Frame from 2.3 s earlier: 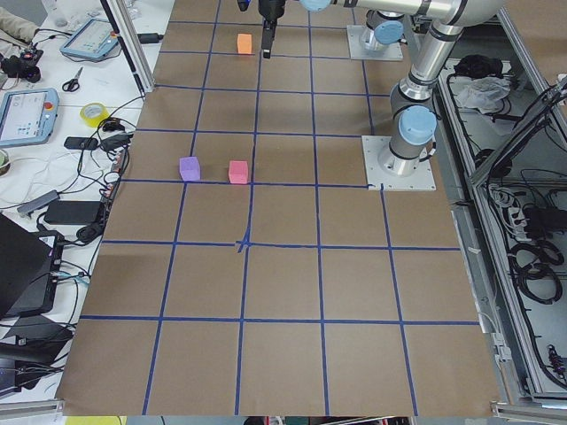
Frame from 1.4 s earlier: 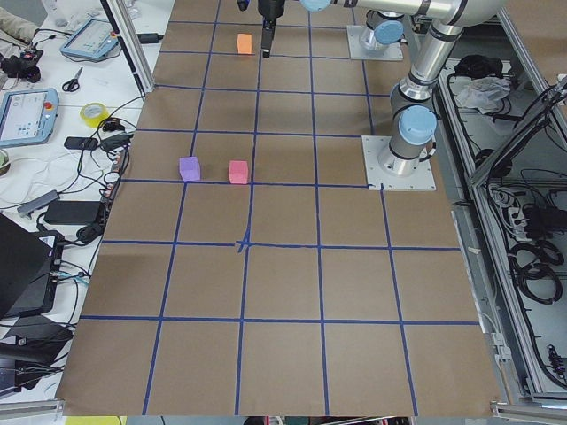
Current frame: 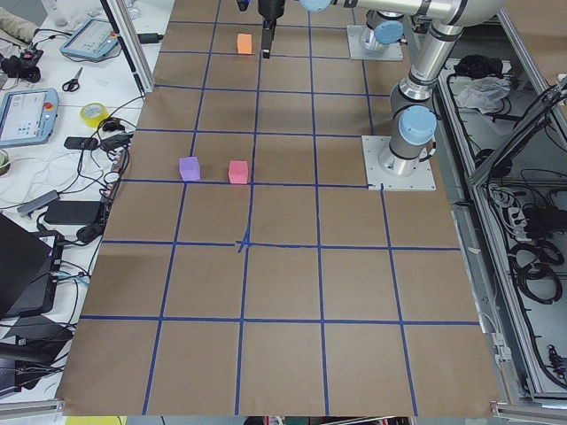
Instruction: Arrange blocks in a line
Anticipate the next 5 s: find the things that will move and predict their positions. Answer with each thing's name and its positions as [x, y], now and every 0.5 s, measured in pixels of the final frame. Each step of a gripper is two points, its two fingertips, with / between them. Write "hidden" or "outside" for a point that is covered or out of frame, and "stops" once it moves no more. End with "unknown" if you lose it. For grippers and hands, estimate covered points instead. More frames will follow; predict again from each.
orange block: [245, 43] [245, 43] [245, 43] [245, 43] [245, 43] [245, 43] [245, 43] [239, 47] [234, 51] [233, 79] [235, 85]
robot's right gripper: outside outside [245, 17]/[246, 6] [238, 40]/[240, 30] [244, 51]/[246, 40] [247, 55]/[249, 45] [248, 57]/[249, 49] [246, 55]/[247, 48] [237, 63]/[239, 56] [235, 91]/[236, 84] [241, 103]/[242, 95]

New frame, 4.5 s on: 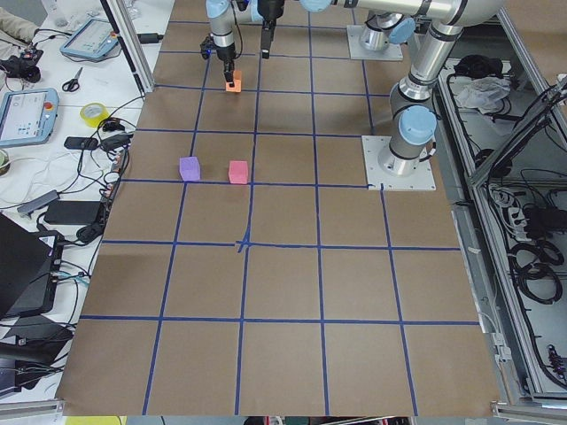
orange block: [233, 81] [235, 85] [238, 89] [239, 92] [239, 92] [239, 92] [239, 92] [239, 92] [239, 92] [237, 93] [232, 95]
robot's left gripper: [265, 59]/[269, 43] [264, 61]/[268, 45] [262, 62]/[268, 46] [259, 63]/[264, 47] [250, 74]/[252, 56] [237, 75]/[236, 57] [233, 84]/[230, 68] [232, 95]/[230, 80] [234, 99]/[233, 85] stops
robot's right gripper: [235, 93]/[237, 86] [241, 103]/[242, 95] [241, 103]/[242, 91] [238, 77]/[240, 64] [252, 29]/[254, 18] [269, 5]/outside outside stops

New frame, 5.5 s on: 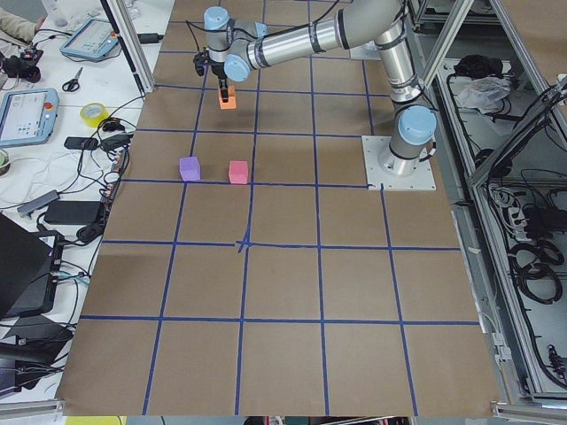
orange block: [227, 97] [220, 121] [214, 144] [212, 156] [214, 159] [215, 162] [216, 165] [216, 167] stops
robot's left gripper: [225, 103]/[224, 94] [210, 131]/[210, 122] [207, 156]/[208, 145] [208, 161]/[209, 151] [209, 164]/[210, 154] [211, 167]/[213, 157] [211, 169]/[213, 159] [211, 172]/[212, 162] [213, 175]/[214, 164] stops

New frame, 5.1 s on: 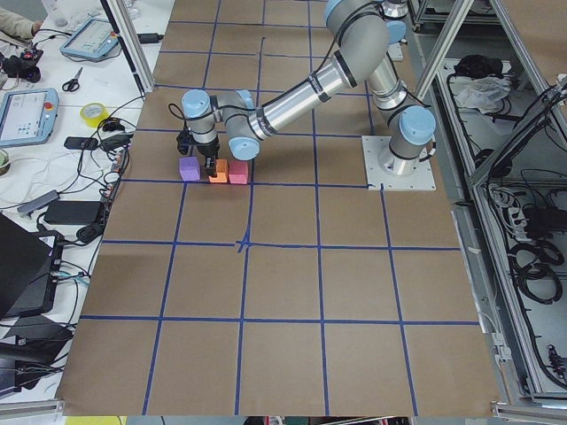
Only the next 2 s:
robot's left gripper: [215, 176]/[216, 165] [212, 176]/[214, 160] [211, 167]/[213, 150] [220, 137]/[223, 120] [235, 107]/[239, 90]

